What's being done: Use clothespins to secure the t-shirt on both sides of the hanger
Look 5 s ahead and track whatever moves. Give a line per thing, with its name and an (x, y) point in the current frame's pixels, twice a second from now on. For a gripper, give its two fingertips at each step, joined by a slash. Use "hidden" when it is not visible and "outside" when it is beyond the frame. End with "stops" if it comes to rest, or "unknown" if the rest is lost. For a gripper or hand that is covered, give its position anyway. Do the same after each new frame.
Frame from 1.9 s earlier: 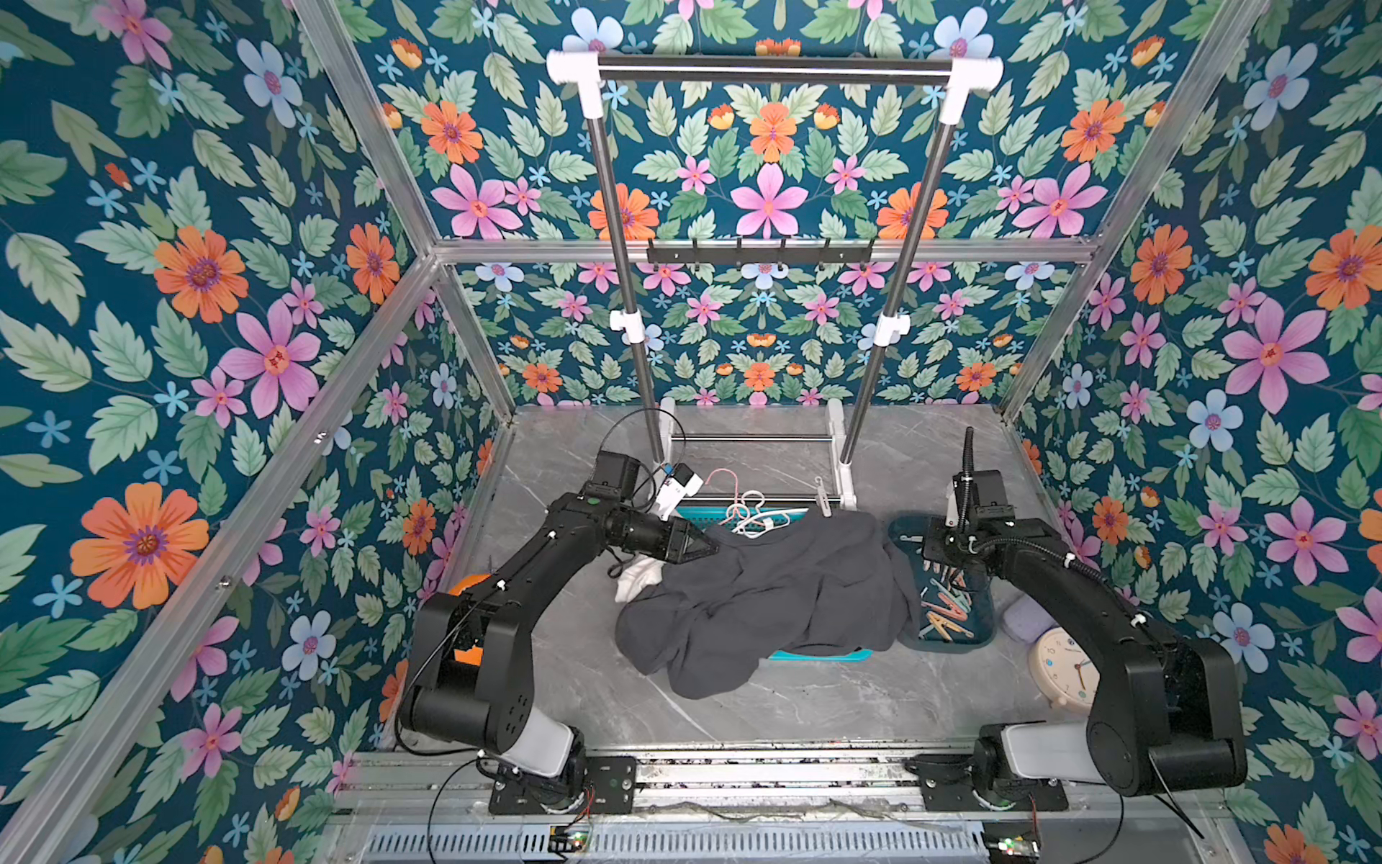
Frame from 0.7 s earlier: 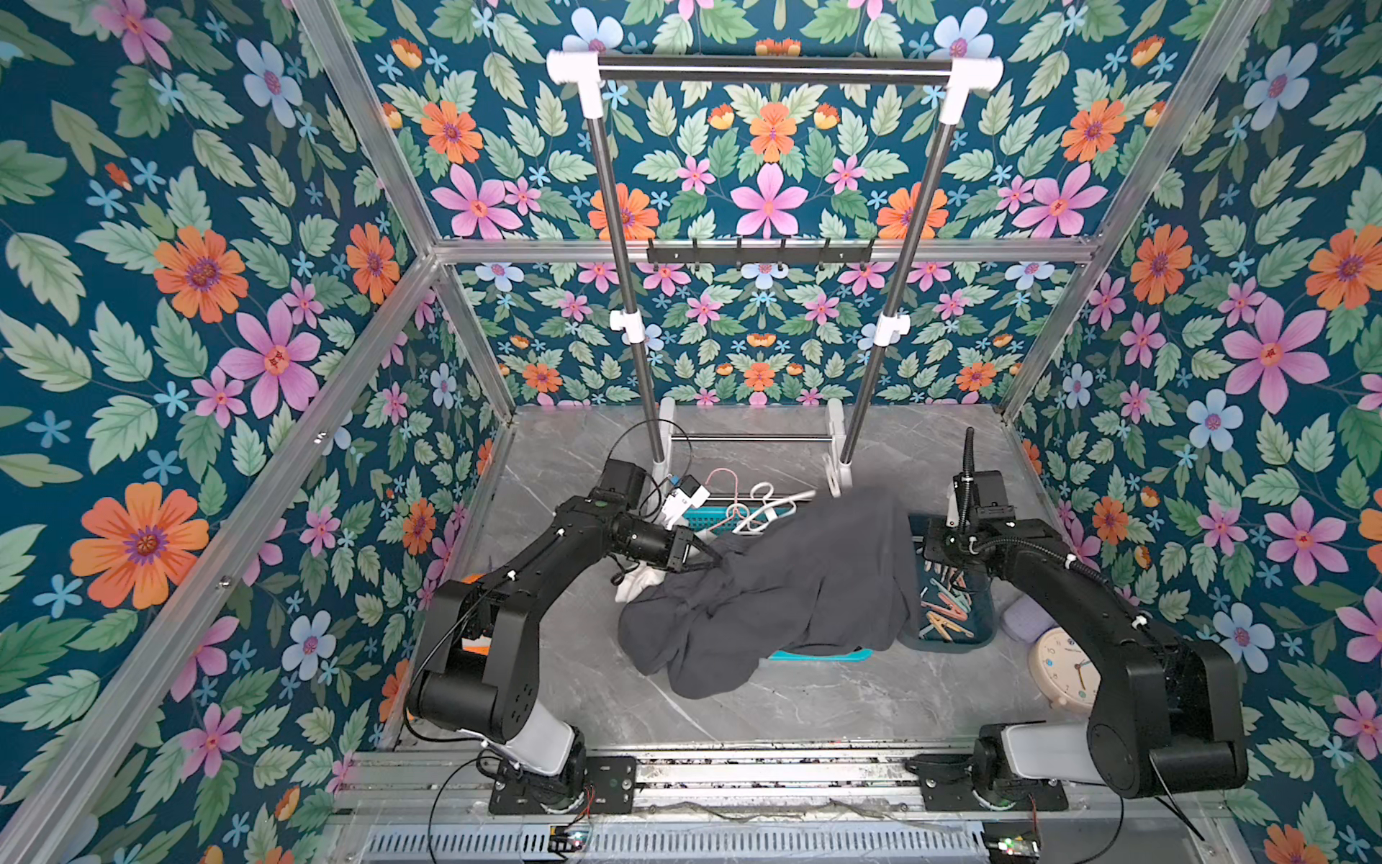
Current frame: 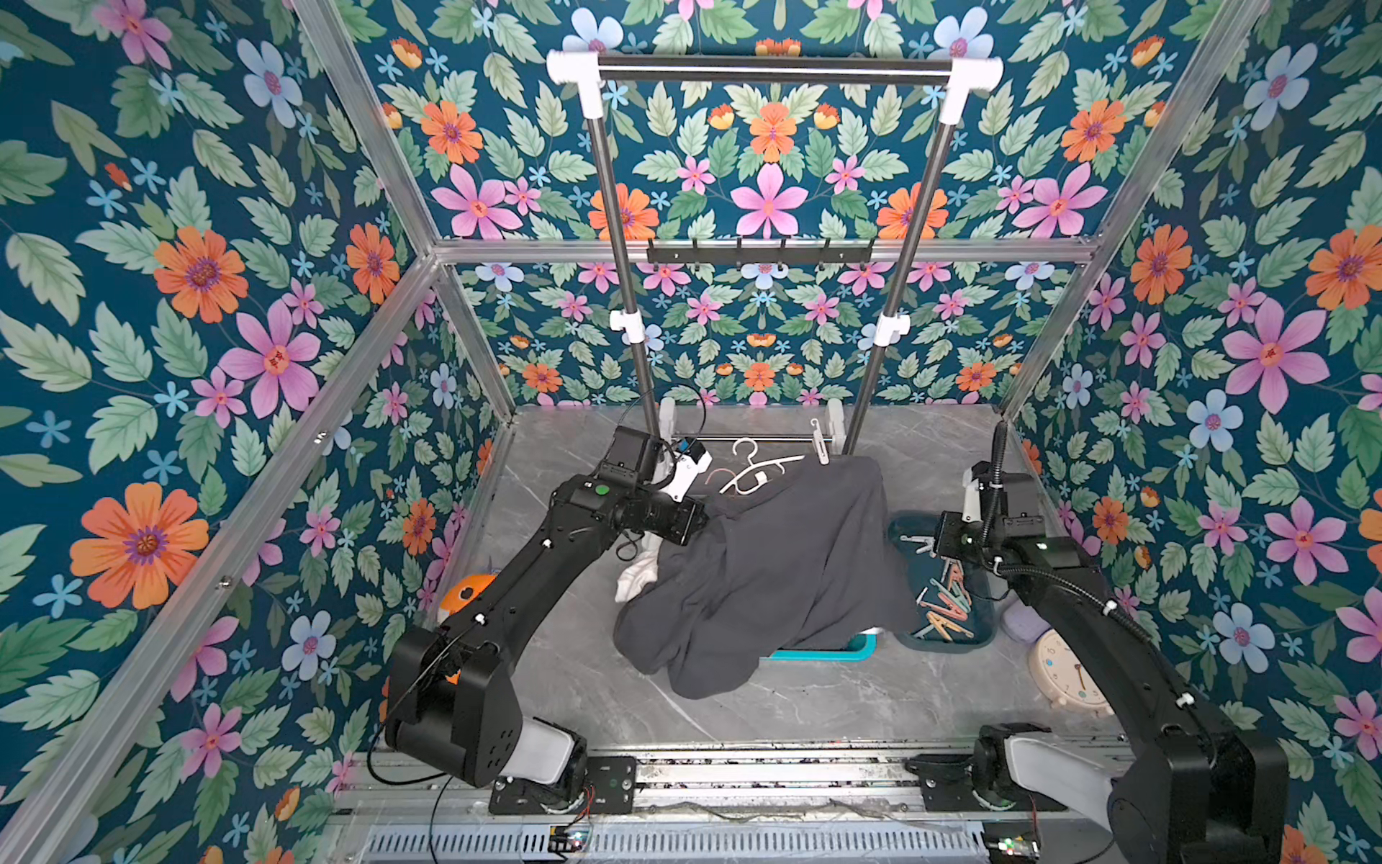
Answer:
white plastic hanger: (754, 471) (763, 453) (782, 452) (811, 454) (827, 456) (834, 459) (836, 462) (837, 464) (838, 466) stops
pale pink clothespin: (946, 568) (907, 511) (862, 488) (817, 466) (801, 454) (788, 446) (784, 446) (781, 448) (778, 449) stops
white clothespin: (821, 443) (828, 435) (856, 442) (885, 454) hidden hidden hidden hidden hidden hidden (909, 490)
robot's left gripper: (704, 521)/(706, 522) (697, 496)/(699, 498) (715, 492)/(718, 495) (742, 483)/(744, 486) (752, 482)/(754, 485) (756, 485)/(758, 488) (753, 484)/(755, 487) stops
robot's right gripper: (938, 531)/(945, 533) (902, 502)/(908, 502) (865, 480)/(869, 476) (813, 459)/(816, 453) (801, 449)/(802, 442) (786, 441)/(788, 434) (777, 442)/(778, 435) (768, 449)/(770, 443) (765, 451)/(767, 445) (761, 459)/(763, 452) (763, 462)/(764, 455)

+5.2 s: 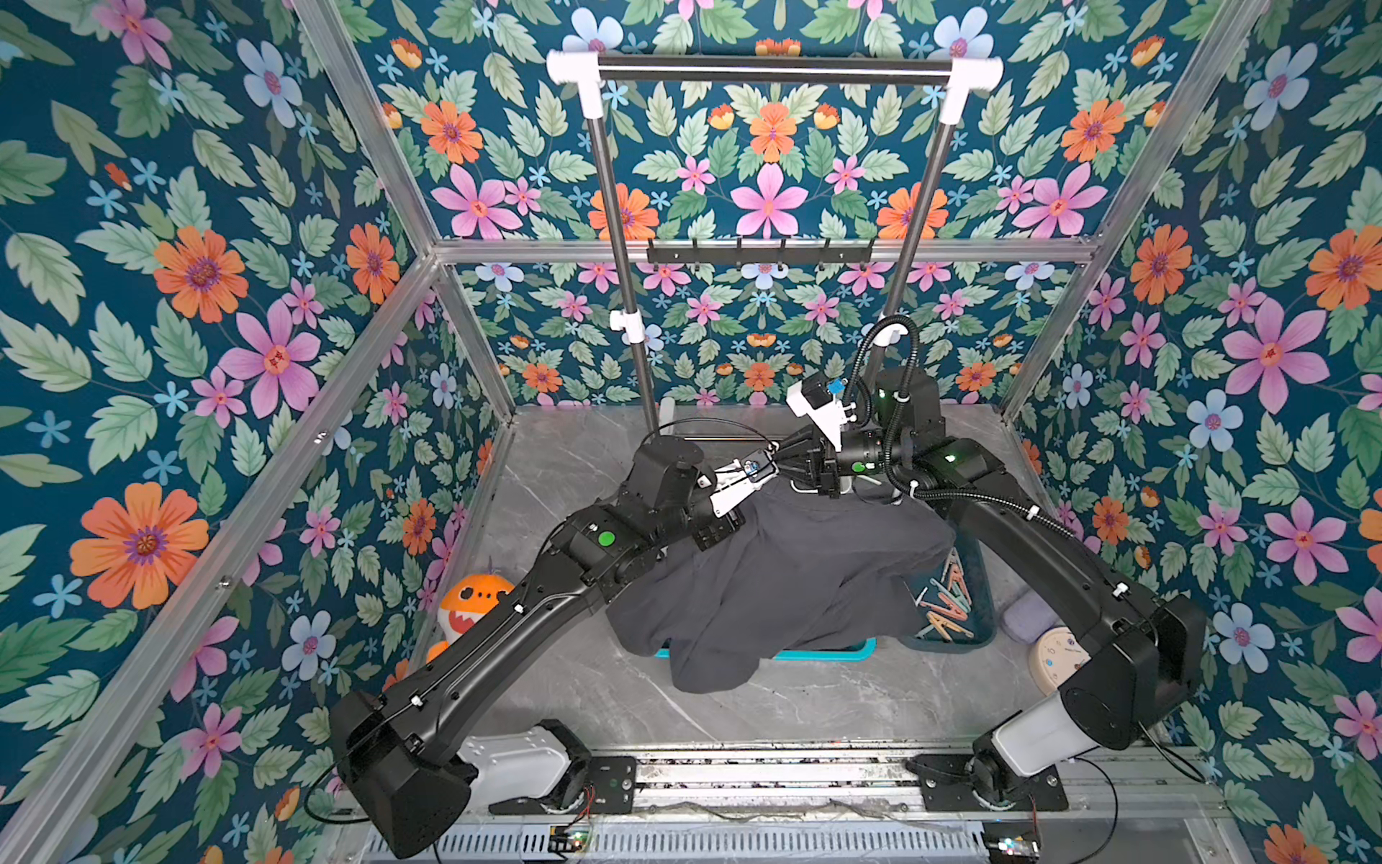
robot's right gripper: (761, 465)/(762, 459) (759, 468)/(760, 462) (758, 476)/(759, 469) (779, 480)/(788, 445) (780, 477)/(791, 443) (761, 453)/(784, 432) (750, 436)/(779, 422) (751, 421)/(779, 408) (750, 404)/(776, 404) (752, 395)/(774, 399) (761, 379)/(783, 382)

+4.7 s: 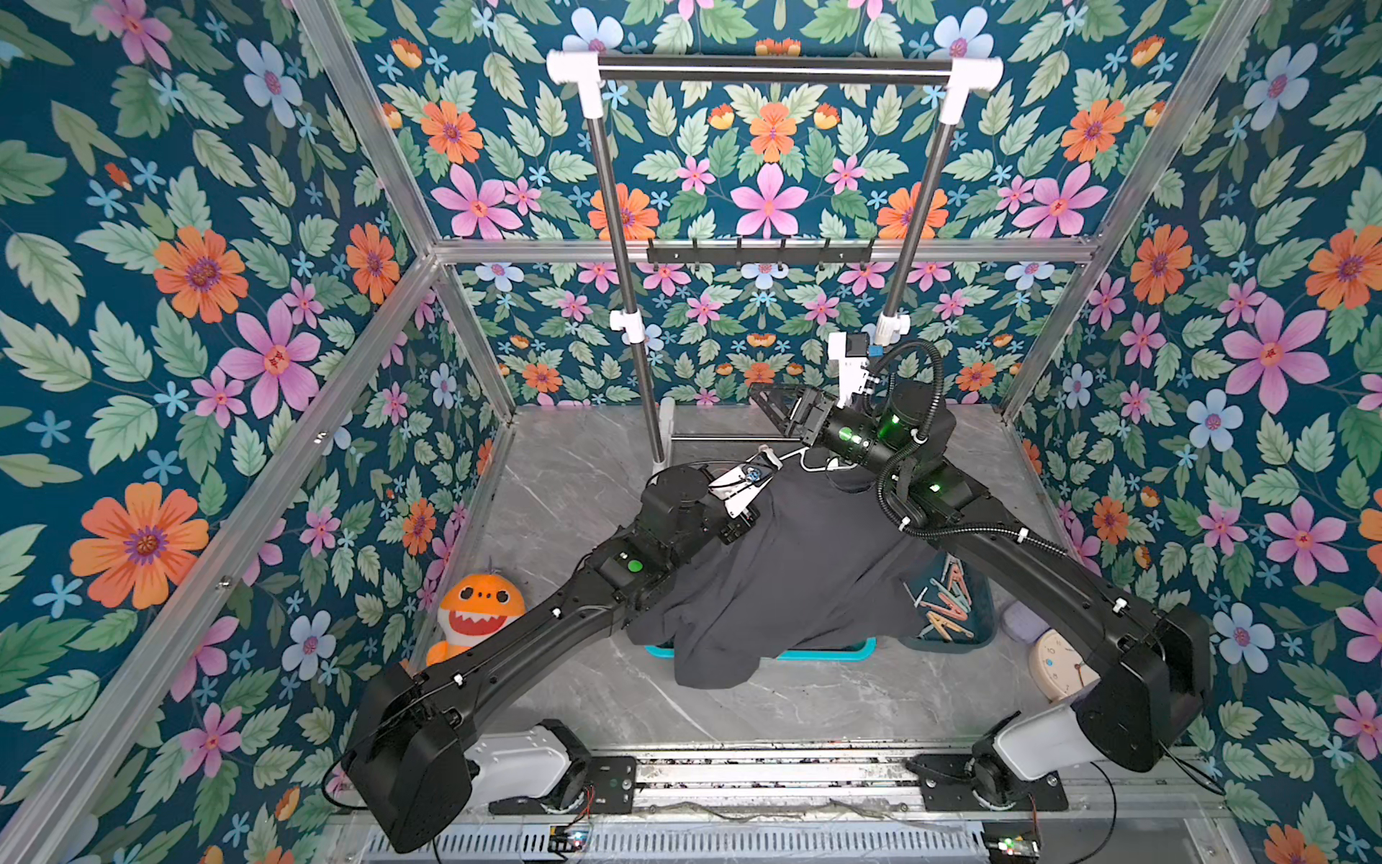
dark gray t-shirt: (780, 566) (782, 563) (781, 561) (769, 557) (769, 557) (769, 557) (769, 557) (769, 557) (769, 557) (772, 553) (791, 529)
white plastic hanger: (831, 454) (822, 446) (816, 441) (790, 430) (786, 436) (782, 436) (782, 436) (780, 438) (782, 438) (796, 428) (816, 389)
pale pink clothespin: (771, 456) (761, 454) (751, 452) (719, 443) (715, 449) (710, 449) (709, 447) (707, 449) (710, 443) (729, 428) (746, 388)
white clothespin: hidden hidden hidden (875, 430) (872, 443) (868, 441) (868, 444) (866, 448) (866, 451) (874, 442) (895, 408)
robot's left gripper: (754, 472)/(756, 474) (742, 464)/(744, 467) (738, 454)/(740, 457) (706, 443)/(708, 446) (701, 448)/(704, 451) (697, 448)/(699, 451) (696, 446)/(698, 449) (695, 446)/(697, 449) (694, 443)/(697, 447) (658, 410)/(707, 457) (636, 389)/(695, 428)
robot's right gripper: (753, 386)/(772, 391) (779, 382)/(808, 373) (859, 442)/(891, 419) (883, 499)/(910, 475) (883, 489)/(908, 463) (873, 490)/(885, 468) (871, 487)/(876, 477) (870, 491)/(871, 488) (871, 494)/(872, 492) (881, 486)/(883, 484) (899, 456)/(902, 455)

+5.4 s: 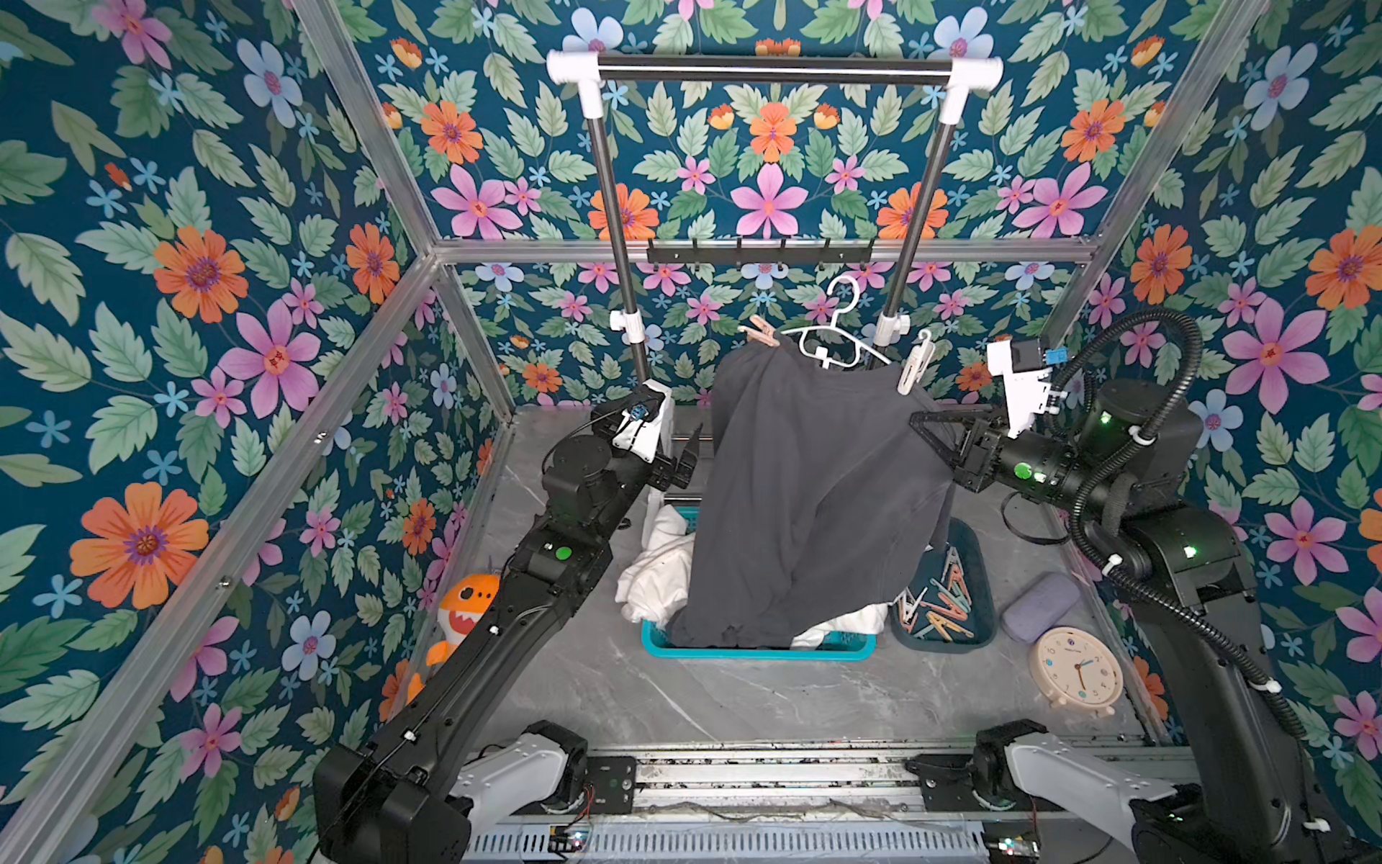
dark gray t-shirt: (810, 495) (804, 447) (810, 411) (833, 375) (848, 357) stops
white plastic hanger: (833, 339) (843, 276) (856, 219) (886, 159) (905, 128) (909, 121) (913, 114) (910, 116) (906, 120) stops
pale pink clothespin: (760, 330) (766, 263) (778, 210) (805, 149) (825, 118) (837, 112) (848, 107) (848, 110) (846, 115) stops
white clothespin: (916, 363) (928, 306) (945, 251) (974, 193) (986, 161) (980, 147) (975, 134) (968, 136) (960, 142) stops
robot's left gripper: (636, 396)/(698, 425) (647, 402)/(707, 429) (655, 410)/(713, 436) (659, 414)/(716, 440) (662, 417)/(718, 443) (662, 418)/(718, 445) (662, 418)/(718, 445) (663, 418)/(719, 446) (664, 419)/(720, 446) (669, 426)/(723, 453) (668, 433)/(721, 454)
robot's right gripper: (914, 415)/(917, 415) (924, 357)/(927, 356) (936, 304)/(940, 303) (967, 254)/(972, 253) (986, 206)/(992, 205) (979, 180)/(984, 179) (968, 191)/(974, 190) (967, 187)/(972, 186) (952, 207)/(958, 207) (939, 225)/(992, 216) (945, 317)/(1019, 304)

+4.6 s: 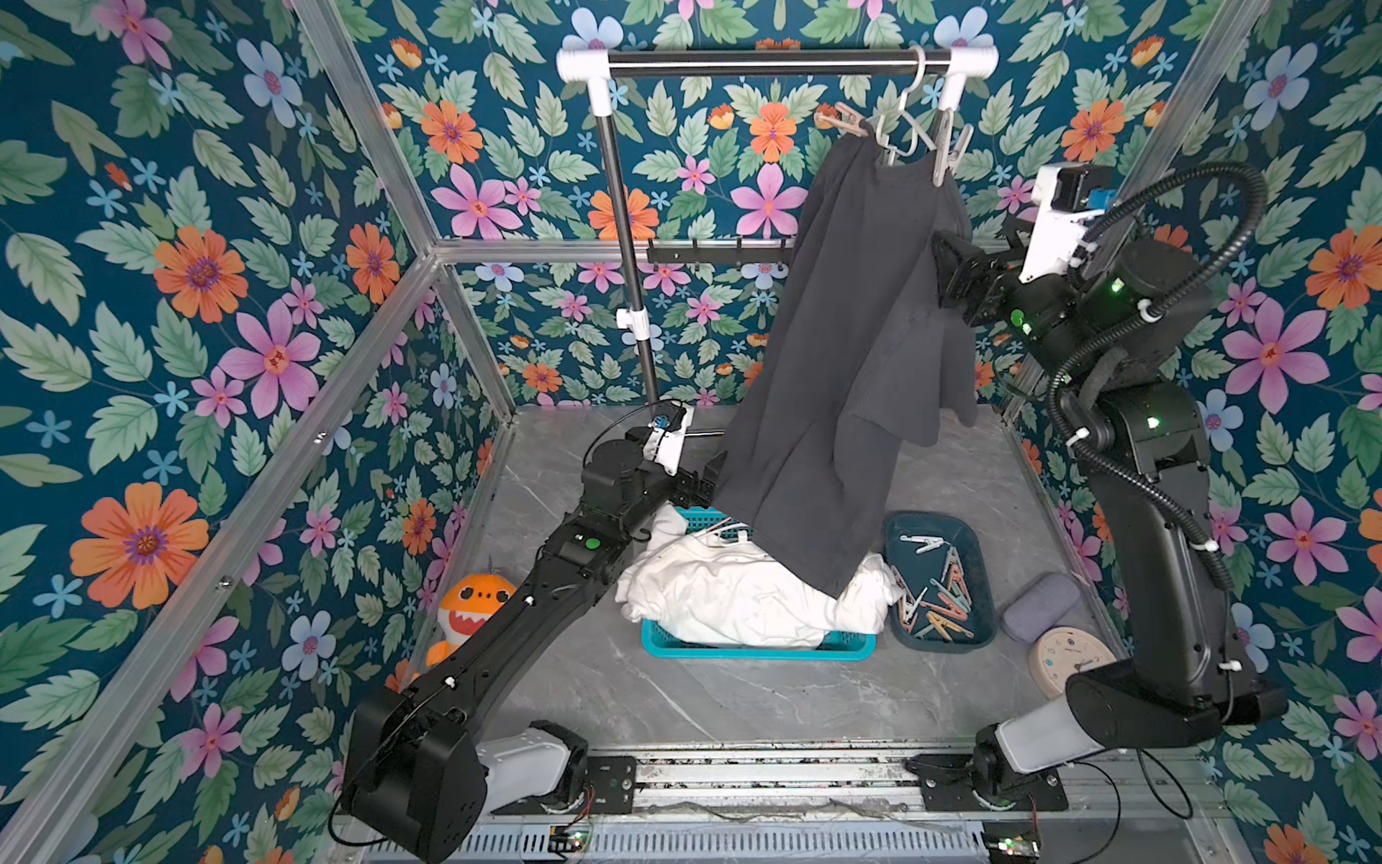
dark gray t-shirt: (849, 359) (857, 356) (862, 354) (862, 354) (862, 348) (866, 337) (873, 330) stops
robot's left gripper: (669, 428)/(723, 453) (669, 434)/(721, 455) (669, 437)/(722, 457) (663, 447)/(717, 466) (661, 453)/(715, 472) (662, 456)/(715, 474) (659, 461)/(712, 477) (655, 476)/(708, 492) (660, 501)/(711, 516) stops
robot's right gripper: (938, 236)/(1006, 223) (948, 334)/(1020, 322) (888, 459)/(937, 447) (805, 495)/(843, 480) (798, 445)/(841, 433) (815, 391)/(862, 382) (813, 434)/(854, 420) (819, 521)/(843, 508) (812, 552)/(833, 546) (799, 539)/(816, 534) (800, 551)/(813, 547)

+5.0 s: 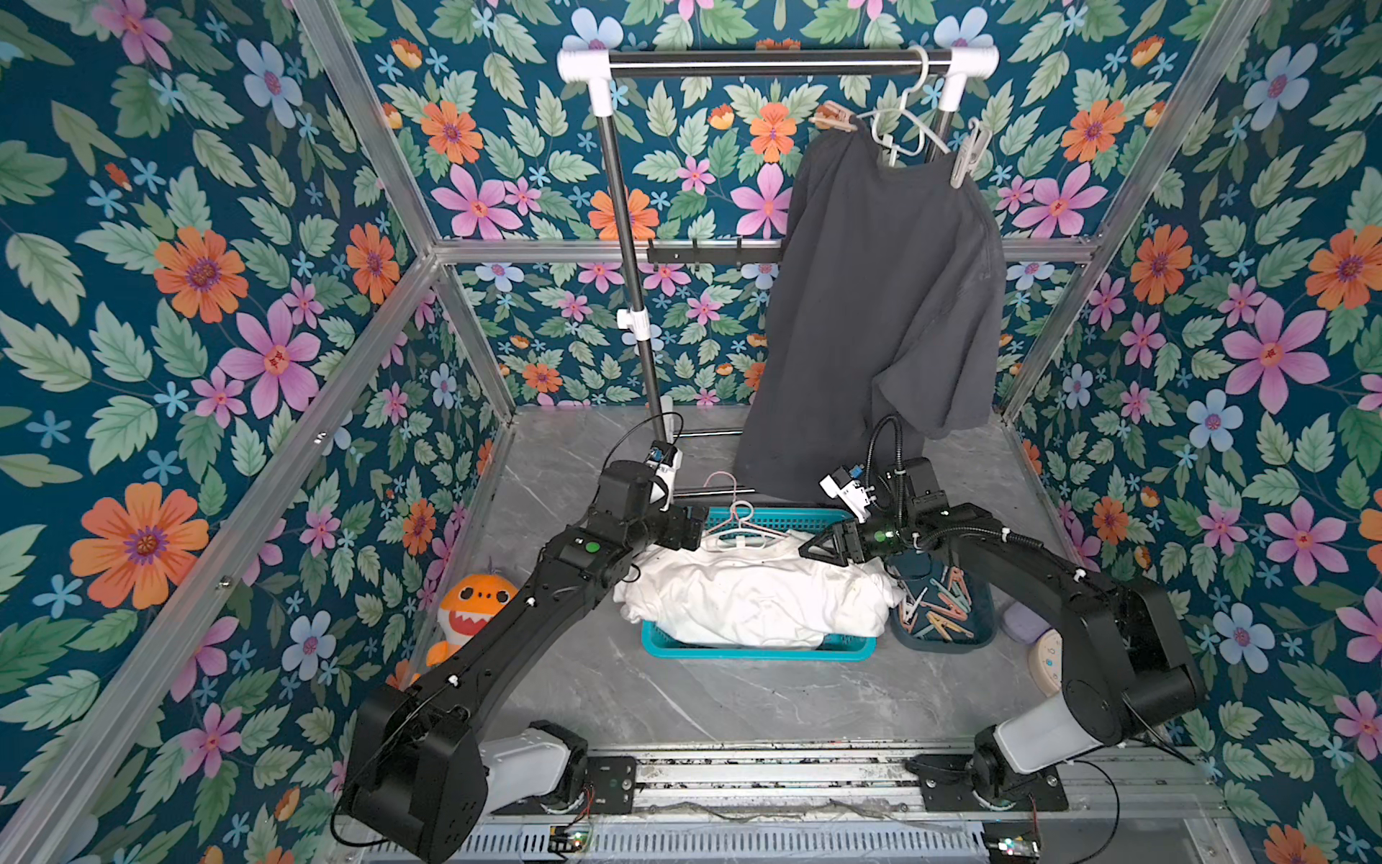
robot's left gripper: (655, 496)/(706, 511) (656, 498)/(707, 513) (657, 501)/(707, 516) (657, 499)/(707, 514) (658, 501)/(708, 516) (657, 500)/(707, 515) (658, 500)/(707, 515) (659, 502)/(708, 516) (689, 505)/(727, 526) (699, 532)/(730, 557) (711, 542)/(734, 561)
robot's right gripper: (800, 551)/(813, 547) (797, 554)/(808, 552) (795, 556)/(803, 556) (789, 555)/(797, 556) (789, 561)/(796, 561) (786, 563)/(789, 563) (782, 570)/(789, 570) (783, 574)/(788, 574) (783, 584)/(787, 582) (778, 592)/(782, 589) (774, 593)/(776, 591)

